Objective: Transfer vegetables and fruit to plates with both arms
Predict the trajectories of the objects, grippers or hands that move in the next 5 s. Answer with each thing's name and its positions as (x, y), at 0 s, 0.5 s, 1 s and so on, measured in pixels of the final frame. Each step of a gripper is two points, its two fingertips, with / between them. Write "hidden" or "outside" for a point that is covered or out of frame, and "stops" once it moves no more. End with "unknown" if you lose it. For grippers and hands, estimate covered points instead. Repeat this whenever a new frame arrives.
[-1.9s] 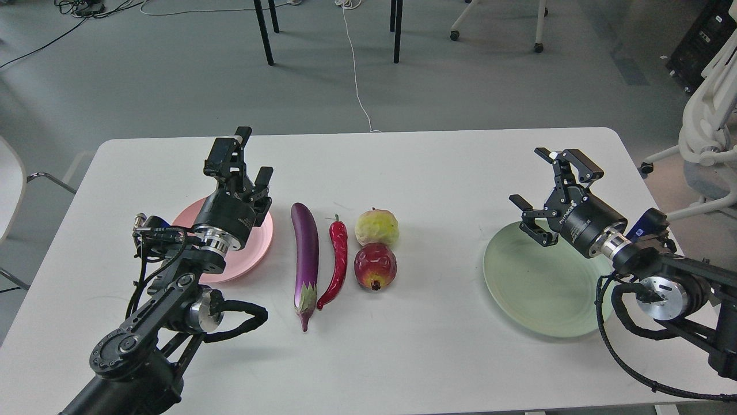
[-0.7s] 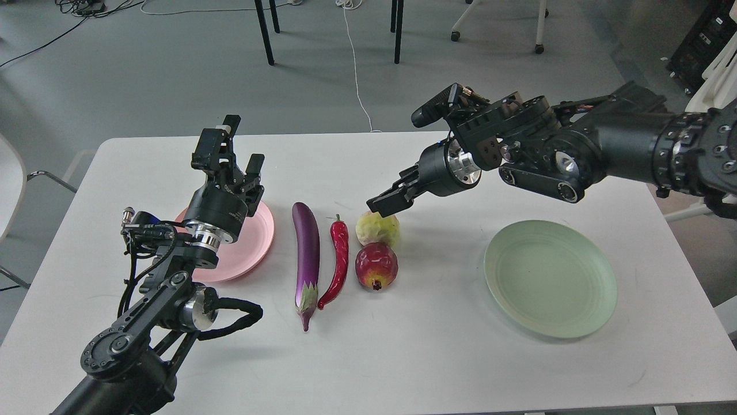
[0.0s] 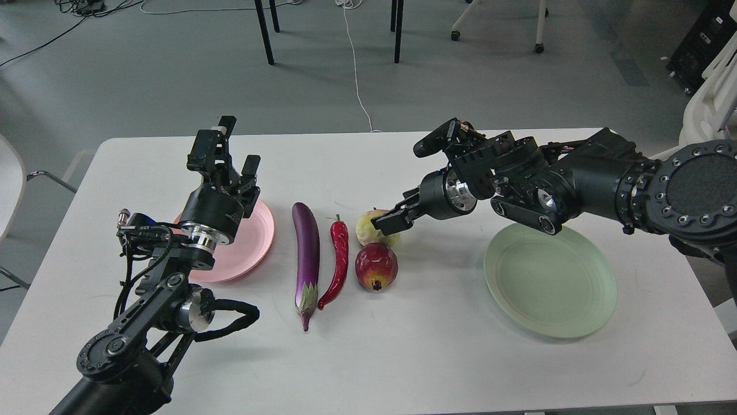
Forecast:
yellow-green fruit: (377, 228) (377, 228) (419, 217) (462, 206) (522, 214) (558, 240) (564, 243) stops
red pomegranate: (375, 266) (375, 266) (375, 266) (375, 266) (375, 266) (375, 266) (375, 266) (375, 266) (375, 266) (375, 263) (416, 266)
robot's right gripper: (376, 225)/(406, 202) (374, 234)/(404, 214) (371, 234)/(392, 222) (356, 216)/(376, 202) (524, 220)/(541, 200) (550, 251)/(576, 222) (457, 225)/(481, 195) (354, 263)/(379, 233) (357, 269)/(381, 240) (369, 272)/(385, 251) (387, 238)/(403, 216)

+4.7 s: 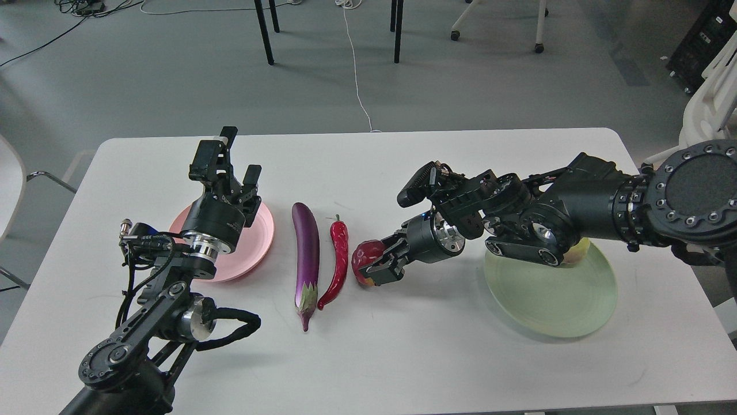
red pomegranate: (373, 263) (447, 268) (522, 274) (529, 285) (512, 276) (510, 272) (513, 276) stops
purple eggplant: (305, 263) (305, 263) (305, 263) (305, 263) (305, 263) (305, 263) (305, 263) (305, 263) (306, 263) (294, 253) (248, 223)
robot's left gripper: (235, 129)/(261, 164) (236, 129)/(261, 164) (241, 128)/(266, 164) (222, 117)/(248, 152) (308, 165)/(292, 173) (359, 227)/(331, 202) (347, 217)/(308, 207) (333, 253)/(294, 246) (326, 254)/(304, 250) (317, 256)/(306, 254) (315, 185)/(303, 183)
robot's right gripper: (364, 272)/(380, 251) (464, 237)/(477, 212) (524, 288)/(542, 256) (518, 259)/(542, 228) (517, 117)/(515, 158) (587, 134)/(563, 178) (588, 137)/(564, 180) (584, 137)/(560, 181) (583, 144)/(559, 187) (577, 145)/(554, 188) (575, 146)/(552, 188)

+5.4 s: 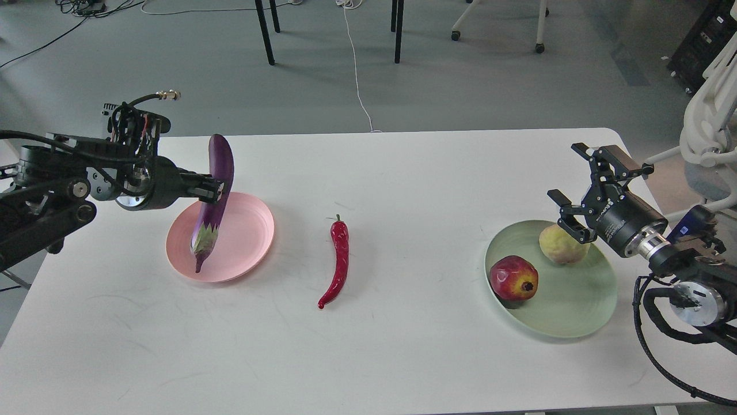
purple eggplant: (214, 201) (210, 226) (218, 239) stops
red chili pepper: (337, 262) (337, 262) (337, 262) (337, 262) (337, 262) (341, 261) (337, 233) (268, 213) (256, 225) (247, 235) (245, 239)
robot's left gripper: (225, 191)/(212, 187) (225, 217)/(205, 211) (246, 217)/(207, 204) (382, 239)/(344, 224) (356, 261)/(320, 248) (355, 260)/(346, 257) (351, 245)/(344, 242) (277, 208)/(269, 205) (272, 224)/(263, 224) (267, 229)/(239, 229) (315, 155)/(284, 174)
robot's right gripper: (575, 146)/(551, 188) (572, 144)/(548, 187) (572, 145)/(548, 188) (572, 148)/(549, 191) (572, 154)/(549, 196) (571, 157)/(548, 199) (564, 158)/(541, 200) (558, 160)/(535, 202) (553, 161)/(530, 203) (550, 162)/(528, 204) (552, 152)/(529, 194)

